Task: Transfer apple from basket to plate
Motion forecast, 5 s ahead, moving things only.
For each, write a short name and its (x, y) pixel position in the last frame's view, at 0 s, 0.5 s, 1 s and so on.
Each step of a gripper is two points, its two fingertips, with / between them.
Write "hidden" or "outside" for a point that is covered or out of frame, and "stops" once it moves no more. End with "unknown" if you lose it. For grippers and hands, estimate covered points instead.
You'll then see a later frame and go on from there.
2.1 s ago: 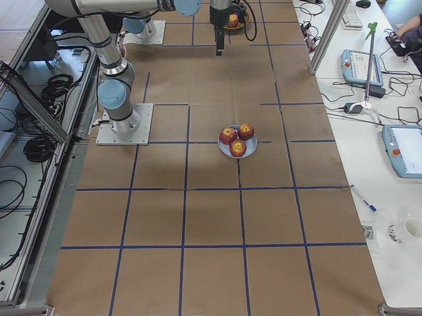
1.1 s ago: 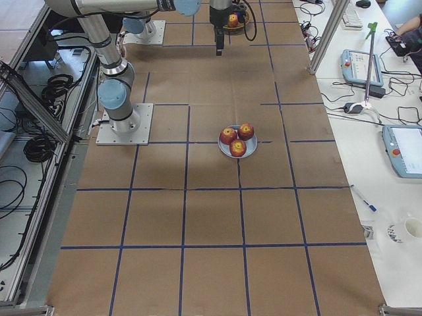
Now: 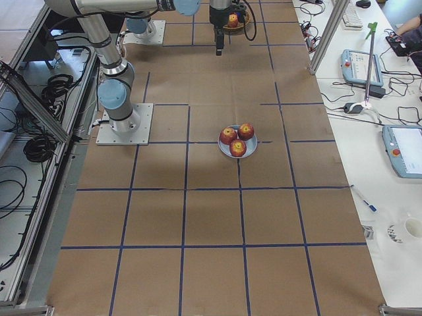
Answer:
yellow-red apple: (233, 21) (233, 21) (233, 21) (233, 21) (233, 21) (233, 21) (235, 20) (237, 22) (236, 39) (234, 56) (233, 68)
robot's left gripper: outside (231, 1)/(228, 8) (238, 10)/(235, 17) (237, 13)/(233, 20) (234, 18)/(231, 25) (235, 20)/(232, 26) (237, 20)/(236, 24) (238, 25)/(238, 29) (234, 51)/(235, 56) (235, 65)/(236, 71) (234, 67)/(234, 73)

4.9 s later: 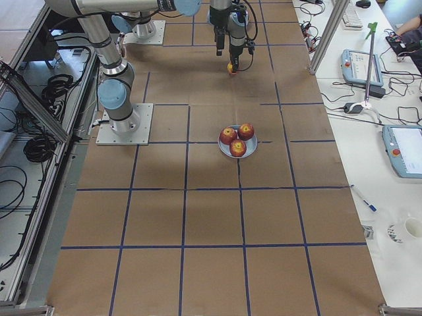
robot's left gripper: (234, 67)/(235, 73) (233, 66)/(234, 73) (234, 61)/(236, 72) (236, 35)/(237, 45) (227, 0)/(226, 9) outside stops
robot's right gripper: (218, 43)/(219, 55) (218, 42)/(219, 55) (217, 43)/(219, 55) (218, 42)/(219, 55) (220, 43)/(221, 55) (233, 36)/(233, 48) (241, 35)/(241, 45) (238, 51)/(238, 61) (236, 57)/(236, 67) (236, 62)/(237, 71) (236, 66)/(236, 73)

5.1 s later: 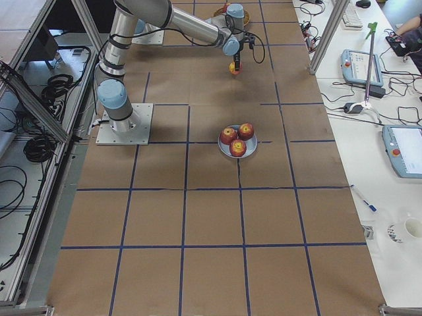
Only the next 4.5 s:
yellow-red apple: (235, 68) (238, 86) (240, 104) (240, 118) (238, 128) (238, 131) stops
robot's right gripper: (237, 66)/(237, 71) (245, 56)/(245, 62) (247, 85)/(251, 93) (239, 120)/(243, 129) (236, 126)/(240, 135) (239, 127)/(243, 136) (239, 126)/(244, 137) (241, 114)/(248, 129) (237, 90)/(242, 105) (231, 56)/(232, 70)

